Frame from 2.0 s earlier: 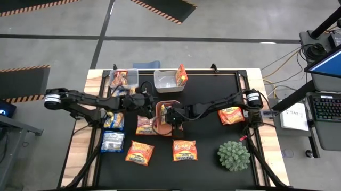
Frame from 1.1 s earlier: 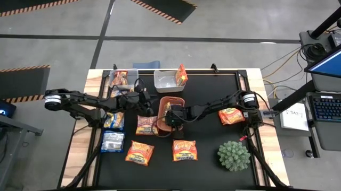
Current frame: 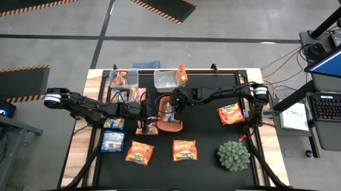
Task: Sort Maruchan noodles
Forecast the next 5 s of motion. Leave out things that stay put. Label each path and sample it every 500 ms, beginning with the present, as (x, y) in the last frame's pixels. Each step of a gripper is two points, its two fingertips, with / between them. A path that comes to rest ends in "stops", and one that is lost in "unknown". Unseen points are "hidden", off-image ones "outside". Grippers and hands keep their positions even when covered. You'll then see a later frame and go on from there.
blue noodle packet: (171, 112) (171, 112) (170, 112) (170, 112) (170, 112) (171, 112) (171, 112) (171, 112) (171, 112) (172, 107) (173, 104)
left gripper: (159, 120)/(159, 116) (160, 117)/(159, 113) (161, 114)/(160, 110) (162, 111)/(161, 107) (161, 117)/(160, 110) (163, 120)/(163, 114) stops
right gripper: (172, 111)/(175, 114) (169, 110)/(172, 114) (167, 109)/(168, 113) (164, 108)/(165, 112) (170, 110)/(174, 114) (170, 112)/(174, 116) (171, 112)/(174, 115) (171, 112)/(174, 115) (171, 111)/(173, 115) (168, 107)/(170, 113) (167, 104)/(167, 111)

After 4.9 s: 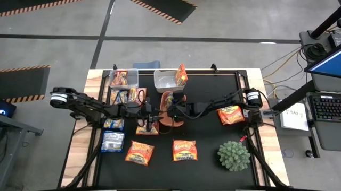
pink noodle packet: (147, 125) (147, 125) (147, 125) (147, 125) (147, 125) (147, 125) (147, 125) (147, 125) (148, 125) (146, 122) (134, 100)
left gripper: (164, 118)/(163, 111) (164, 118)/(163, 111) (163, 118)/(163, 111) (158, 119)/(159, 112) (146, 124)/(148, 117) (138, 127)/(142, 121) (138, 129)/(143, 123) (139, 128)/(144, 122) (142, 129)/(146, 122) (142, 124)/(145, 121) (133, 103)/(137, 100)
right gripper: (167, 105)/(167, 111) (166, 104)/(166, 111) (167, 103)/(167, 111) (175, 99)/(175, 108) (189, 94)/(190, 105) (199, 91)/(201, 103) (202, 90)/(204, 100) stops

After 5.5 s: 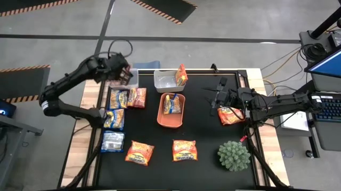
pink noodle packet: (122, 75) (124, 73) (124, 77) (126, 77) (128, 78) (131, 78) (132, 77) stops
left gripper: (124, 81)/(127, 78) (122, 75)/(126, 74) (123, 77)/(127, 76) (125, 77)/(130, 76) (127, 77)/(136, 79) (133, 77)/(141, 80) (136, 78)/(145, 81) (145, 92)/(153, 92) (157, 110)/(163, 105) (162, 106)/(163, 102) (163, 106)/(164, 102)
right gripper: (202, 88)/(203, 98) (204, 85)/(201, 92) (204, 85)/(201, 93) (204, 85)/(201, 93) (204, 85)/(201, 93) (204, 85)/(201, 93) (204, 85)/(201, 93) (204, 88)/(201, 94) (206, 94)/(202, 99) (211, 104)/(212, 113) (216, 108)/(219, 118)
bottom gripper: outside outside (133, 171)/(139, 179) (137, 170)/(144, 175) (142, 170)/(149, 176) (147, 173)/(153, 179) (150, 177)/(156, 185) outside outside outside outside

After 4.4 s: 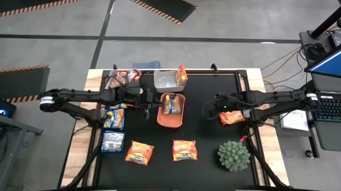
orange noodle packet: (231, 114) (231, 114) (231, 114) (231, 114) (231, 114) (230, 114) (229, 113) (215, 109) stops
left gripper: (161, 106)/(163, 102) (163, 106)/(164, 102) (163, 106)/(164, 103) (164, 107)/(165, 103) (164, 107)/(165, 103) (164, 107)/(165, 103) (165, 107)/(166, 103) (165, 107)/(166, 103) (167, 107)/(168, 103) (174, 108)/(175, 104) (180, 108)/(180, 105)
right gripper: (210, 103)/(210, 112) (215, 108)/(218, 118) (219, 109)/(222, 118) (222, 109)/(225, 119) (224, 110)/(226, 118) (224, 110)/(225, 117) (223, 111)/(224, 115) (213, 107)/(215, 111) stops

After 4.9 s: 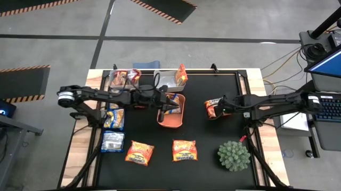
orange noodle packet: (217, 108) (212, 110) (207, 113) (203, 114) (201, 115) (202, 115) (201, 119) (202, 120) (202, 115) stops
left gripper: (178, 108)/(179, 105) (184, 111)/(185, 108) (190, 115)/(191, 111) (195, 118)/(196, 114) (198, 118)/(199, 115) (196, 120)/(197, 116) (195, 122)/(196, 118) (195, 123)/(196, 119) (195, 121)/(196, 118) stops
right gripper: (215, 106)/(216, 110) (213, 108)/(214, 112) (210, 110)/(211, 113) (207, 111)/(209, 114) (205, 110)/(206, 113) (205, 111)/(206, 115) (206, 113)/(209, 119) (202, 112)/(206, 121) (198, 110)/(202, 118) (206, 107)/(210, 115) (206, 107)/(210, 115)

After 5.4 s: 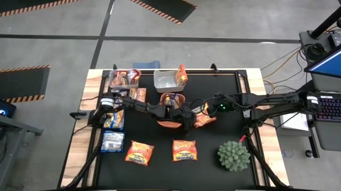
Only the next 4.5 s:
orange noodle packet: (202, 115) (202, 115) (202, 116) (201, 115) (200, 115) (198, 116) (198, 116) (200, 114) (199, 110) (192, 96)
left gripper: (196, 120)/(197, 116) (196, 120)/(197, 115) (196, 121)/(201, 114) (196, 122)/(203, 113) (195, 123)/(203, 114) (194, 124)/(202, 114) (194, 124)/(202, 114) (192, 120)/(198, 113) (188, 116)/(192, 111) (172, 110)/(174, 106)
right gripper: (206, 107)/(210, 115) (204, 109)/(208, 118) (204, 108)/(209, 117) (204, 108)/(209, 117) (203, 109)/(208, 116) (202, 110)/(206, 115) (202, 110)/(206, 115) (205, 108)/(207, 111) (205, 104)/(207, 106) (199, 92)/(201, 95)

